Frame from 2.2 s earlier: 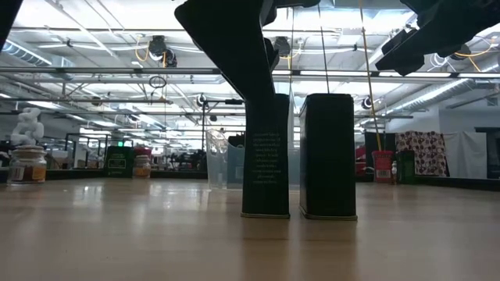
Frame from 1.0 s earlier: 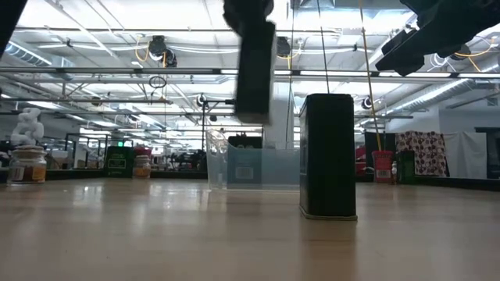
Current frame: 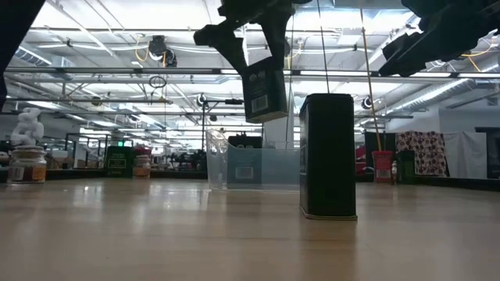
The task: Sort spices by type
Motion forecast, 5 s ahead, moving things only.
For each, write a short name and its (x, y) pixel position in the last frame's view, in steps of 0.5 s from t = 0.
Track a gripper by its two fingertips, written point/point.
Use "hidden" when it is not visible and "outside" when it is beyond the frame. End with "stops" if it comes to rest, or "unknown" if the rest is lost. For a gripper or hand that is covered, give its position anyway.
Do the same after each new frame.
dark green spice tin: (265, 90) (259, 90) (256, 96) (256, 106) (253, 113) (248, 125) (244, 131) (244, 132) (241, 151) (240, 157) (241, 159)
robot's left gripper: (249, 81)/(279, 70) (245, 81)/(279, 70) (234, 78)/(271, 68) (236, 91)/(273, 84) (234, 99)/(269, 95) (234, 112)/(269, 110) (228, 115)/(262, 114) (228, 116)/(261, 115) (224, 133)/(259, 135) (227, 140)/(261, 143) (227, 140)/(261, 143)
robot's right gripper: (397, 65)/(382, 72) (397, 64)/(382, 71) (399, 69)/(384, 75) (405, 78)/(389, 83) (406, 79)/(390, 84) stops

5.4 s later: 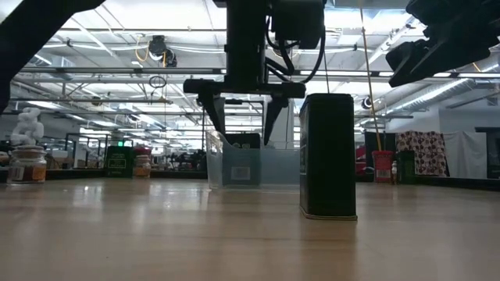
robot's left gripper: (223, 140)/(264, 144) (222, 140)/(264, 145) (230, 113)/(269, 113) (239, 64)/(276, 54) (183, 27)/outside outside outside stops
robot's right gripper: (409, 77)/(392, 83) (409, 77)/(392, 83) (409, 77)/(392, 83) (410, 77)/(392, 83) (410, 75)/(393, 82) (407, 70)/(391, 78) (402, 60)/(385, 69) stops

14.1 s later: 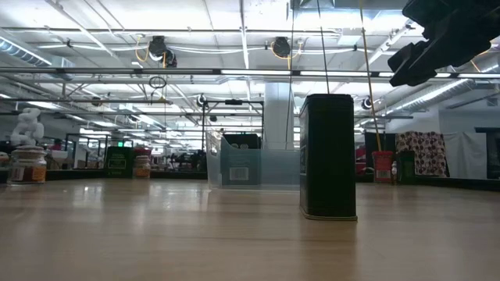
dark green spice tin: hidden hidden hidden hidden hidden hidden hidden hidden (17, 41) (65, 48) (145, 58)
robot's left gripper: outside outside outside outside outside outside outside outside outside (111, 39)/(122, 29) (234, 20)/(240, 7)
robot's right gripper: (409, 73)/(393, 82) (409, 73)/(393, 82) (409, 73)/(393, 82) (409, 73)/(393, 82) (410, 74)/(394, 83) (411, 75)/(395, 84) (411, 75)/(395, 84) (412, 77)/(395, 85) (412, 77)/(395, 85) (413, 80)/(396, 86) (416, 83)/(398, 89)

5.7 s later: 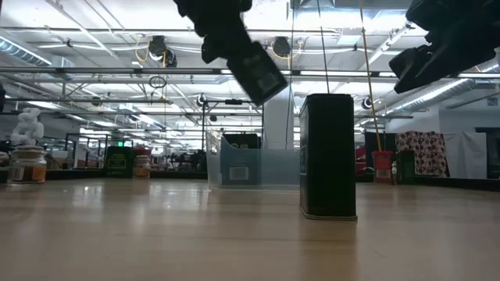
dark green spice tin: (257, 73) (247, 98) (237, 123) (239, 133) (238, 143) (235, 152) (234, 157) stops
robot's left gripper: (252, 68)/(255, 58) (246, 86)/(245, 79) (240, 112)/(237, 108) (236, 134)/(232, 130) (239, 130)/(236, 126) (239, 136)/(235, 133) (238, 144)/(235, 142) (239, 144)/(234, 142) (243, 109)/(239, 104) (197, 62)/(196, 55) (144, 81)/(153, 78)
robot's right gripper: (415, 82)/(398, 89) (398, 72)/(385, 80) (388, 68)/(376, 74) stops

